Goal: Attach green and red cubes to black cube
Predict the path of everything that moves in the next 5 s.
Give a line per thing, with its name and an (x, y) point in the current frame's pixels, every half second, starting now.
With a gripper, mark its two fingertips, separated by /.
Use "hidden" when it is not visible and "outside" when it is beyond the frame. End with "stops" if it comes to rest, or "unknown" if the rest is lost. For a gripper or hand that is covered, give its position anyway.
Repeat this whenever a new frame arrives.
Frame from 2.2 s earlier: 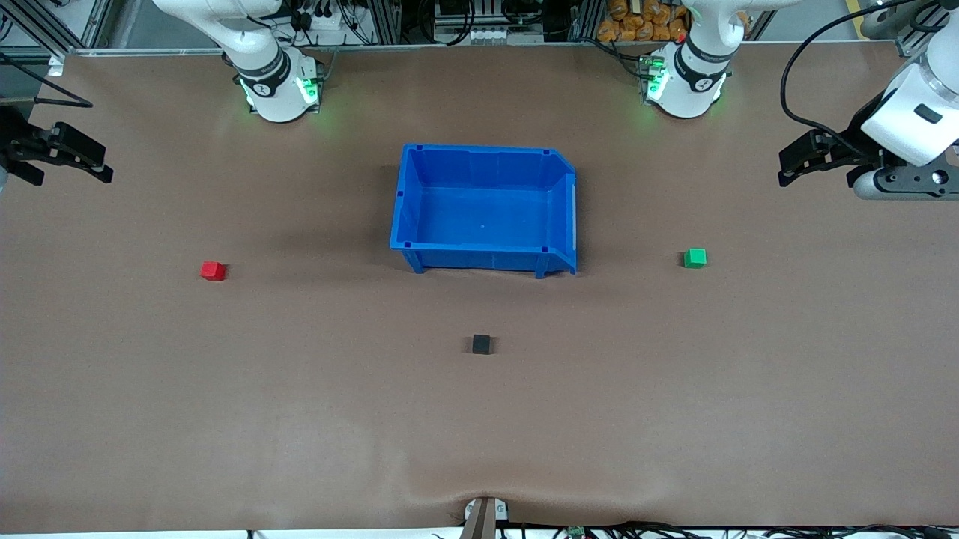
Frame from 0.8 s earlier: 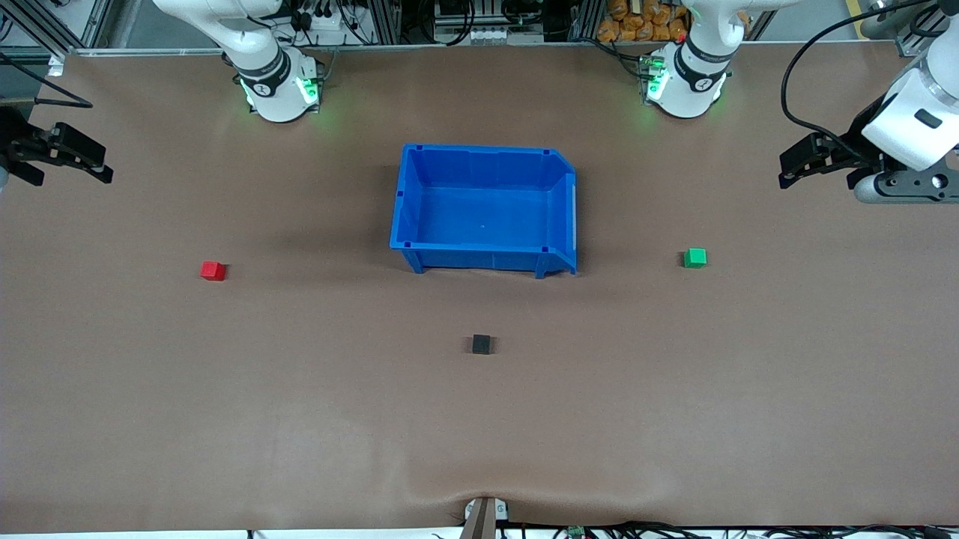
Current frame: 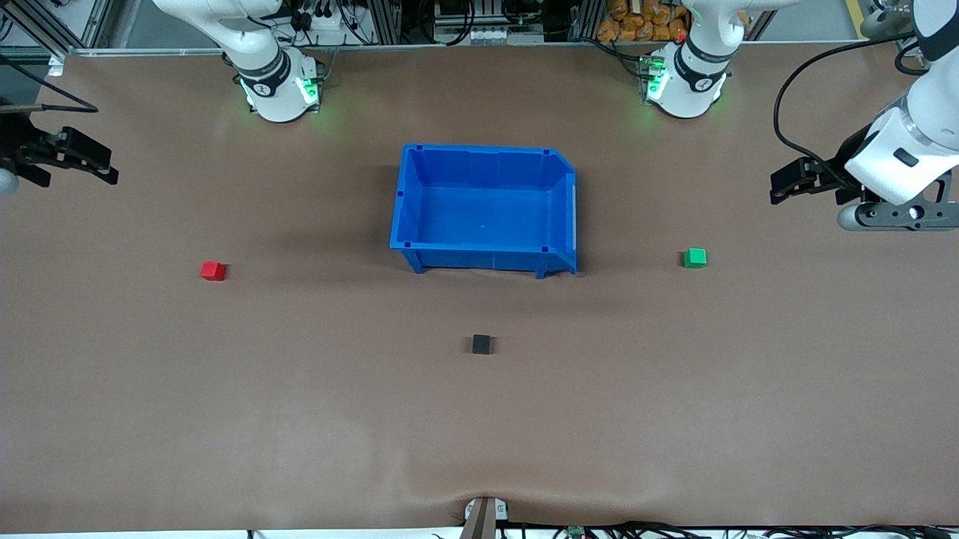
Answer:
left gripper: (117, 178)/(109, 154) (115, 184)/(108, 162) (118, 192)/(111, 171) (121, 199)/(115, 180) (124, 207)/(118, 189) (129, 219)/(123, 201) (132, 227)/(126, 209) (132, 234)/(126, 217) (138, 240)/(132, 224) (144, 246)/(139, 231) (150, 252)/(145, 238)
right gripper: (772, 199)/(772, 180) (760, 214)/(760, 198) (742, 233)/(742, 219) (725, 252)/(725, 240) (707, 271)/(707, 261) (691, 271)/(691, 262) (681, 268)/(681, 259) stops

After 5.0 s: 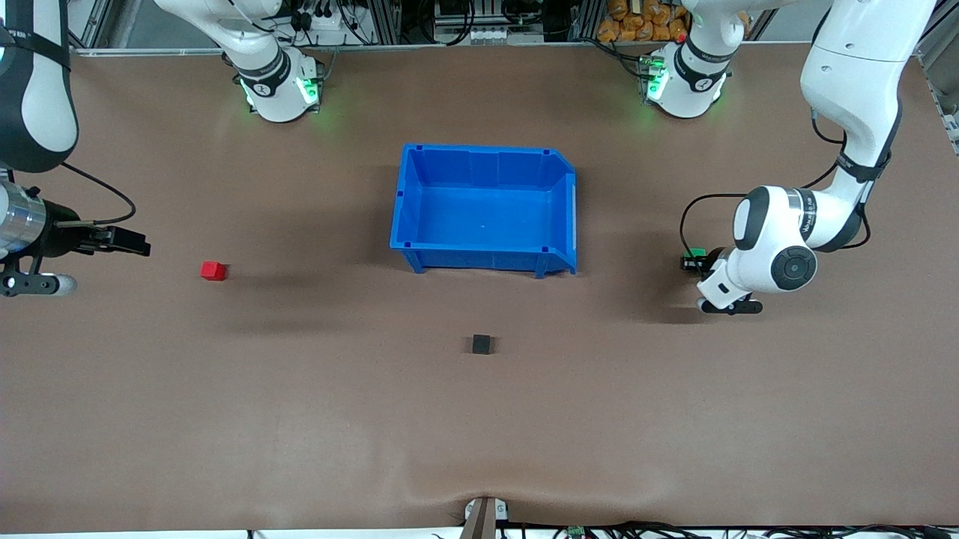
green cube: (695, 258) (695, 259) (697, 272) (687, 293) (658, 313) (627, 324) (600, 329) (575, 336) (550, 344) (525, 349) (502, 350)
left gripper: (150, 252)/(145, 238) (154, 255)/(150, 243) (156, 257)/(151, 245) (155, 260)/(151, 248) (157, 265)/(152, 254) (163, 271)/(158, 260) (167, 274)/(163, 264) (171, 277)/(167, 268) (174, 280)/(171, 271) stops
right gripper: (683, 268)/(683, 258) (685, 271)/(685, 261) (687, 284)/(686, 274) (680, 308)/(677, 297) (659, 332)/(652, 318) (637, 346)/(628, 324) (612, 351)/(605, 325) (585, 355)/(581, 329) (557, 359)/(557, 334) (530, 363)/(533, 339) (506, 364)/(509, 340)

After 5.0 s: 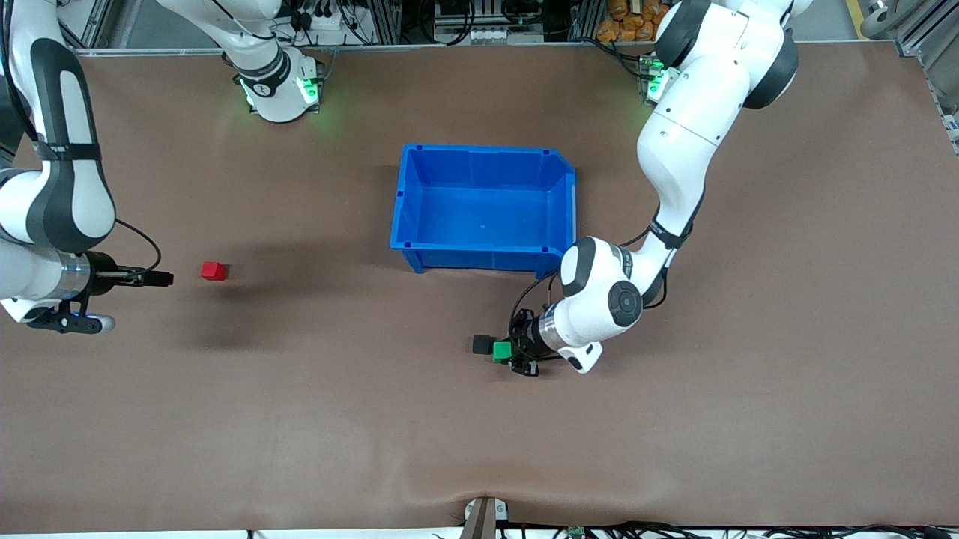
left gripper: (172, 281)/(169, 275) (177, 282)/(175, 276) (182, 283)/(180, 277) (186, 284)/(185, 278) (190, 287)/(191, 279) (195, 287)/(197, 280) (201, 287)/(204, 279) (208, 287)/(211, 279) (213, 287)/(215, 278) (217, 287)/(220, 277) (221, 286)/(224, 275)
right gripper: (506, 364)/(509, 340) (504, 361)/(507, 338) (501, 359)/(504, 335) (498, 357)/(501, 333) (497, 360)/(500, 325) (518, 368)/(518, 331) (566, 378)/(558, 361) (598, 365)/(589, 353) (663, 321)/(655, 306) (733, 275)/(726, 257) (778, 249)/(775, 227)

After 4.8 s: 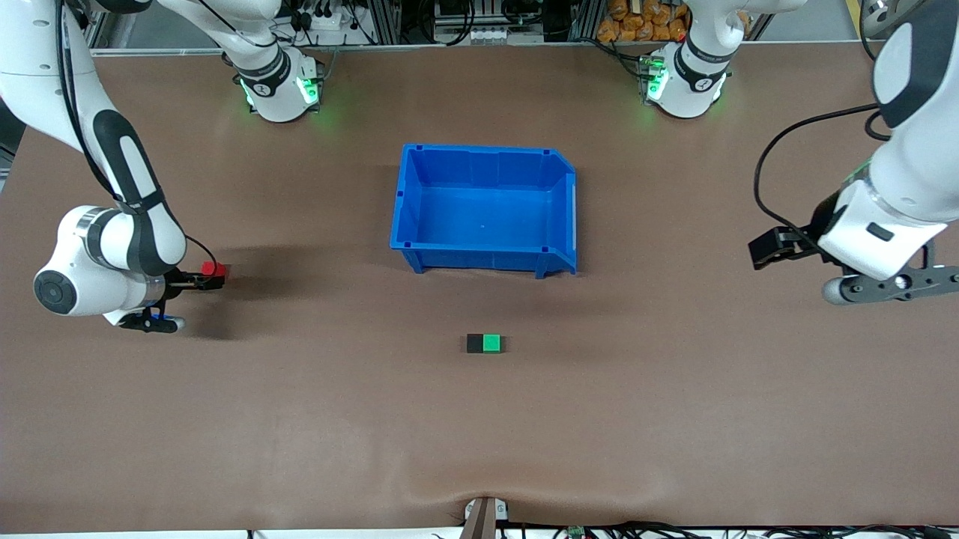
right gripper: (755, 266)/(751, 246) (807, 228)/(805, 205) (827, 206)/(827, 182) (824, 197)/(825, 172) (821, 188)/(823, 163) (815, 184)/(818, 159) (809, 182)/(812, 156) (804, 184)/(806, 158) (799, 187)/(800, 162) (791, 187)/(792, 162) (784, 186)/(785, 161)

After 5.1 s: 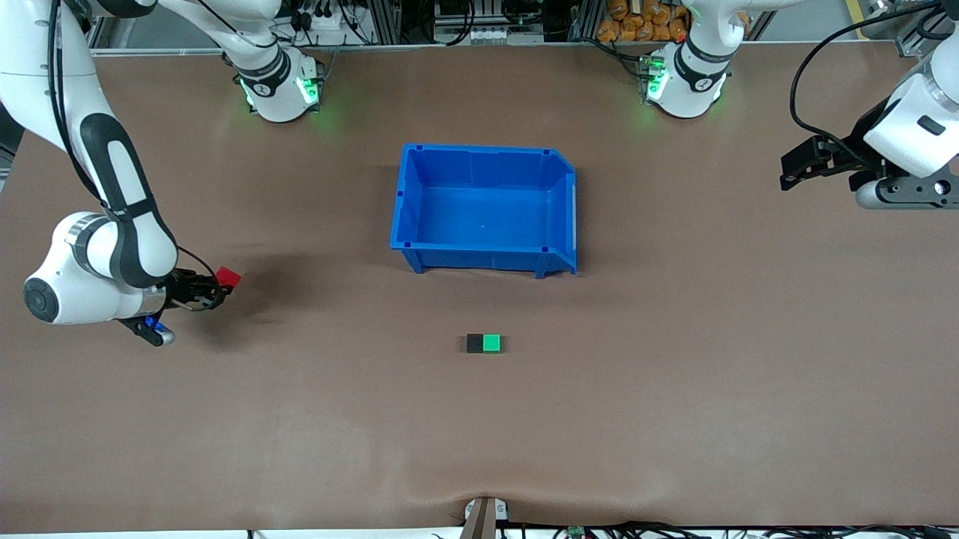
red cube: (228, 279) (232, 283) (240, 286) (250, 289) (260, 292) (270, 295) (280, 298) (289, 302) (301, 306) (310, 313) (321, 319)
left gripper: (229, 290)/(219, 277) (233, 295)/(223, 280) (240, 298)/(229, 283) (250, 301)/(239, 285) (260, 304)/(249, 287) (270, 307)/(259, 289) (278, 310)/(271, 291) (286, 314)/(281, 295) (297, 318)/(294, 299) (305, 325)/(305, 305) (316, 331)/(317, 310)

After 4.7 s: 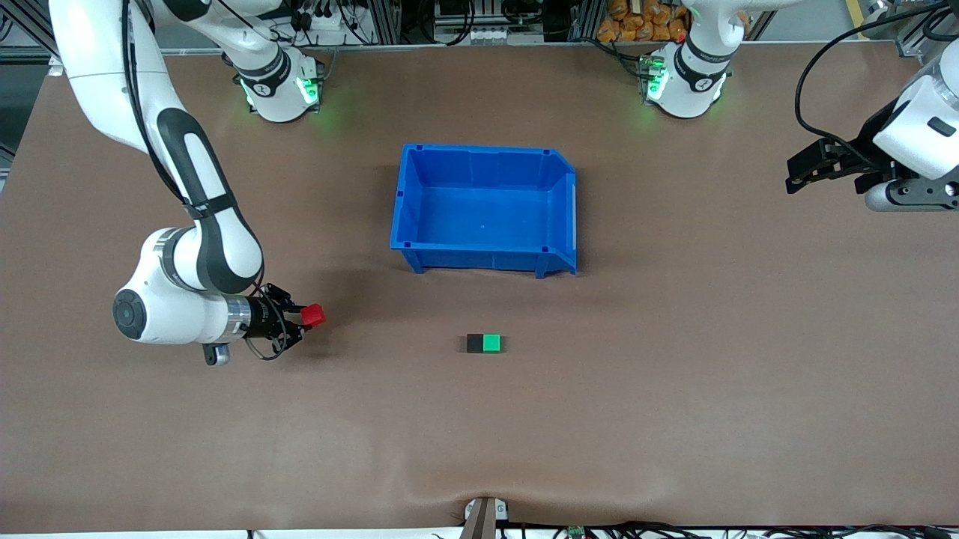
red cube: (312, 316) (328, 320) (341, 325) (354, 330) (365, 335) (375, 340) (388, 341) (402, 343) (414, 345) (424, 346) (433, 347)
left gripper: (307, 328)/(307, 307) (322, 332)/(324, 311) (335, 336)/(337, 316) (348, 341)/(349, 321) (359, 346)/(361, 326) (369, 351)/(372, 330) (382, 352)/(385, 331) (397, 354)/(399, 333) (409, 356)/(411, 335) (419, 357)/(421, 336) (429, 358)/(430, 337)

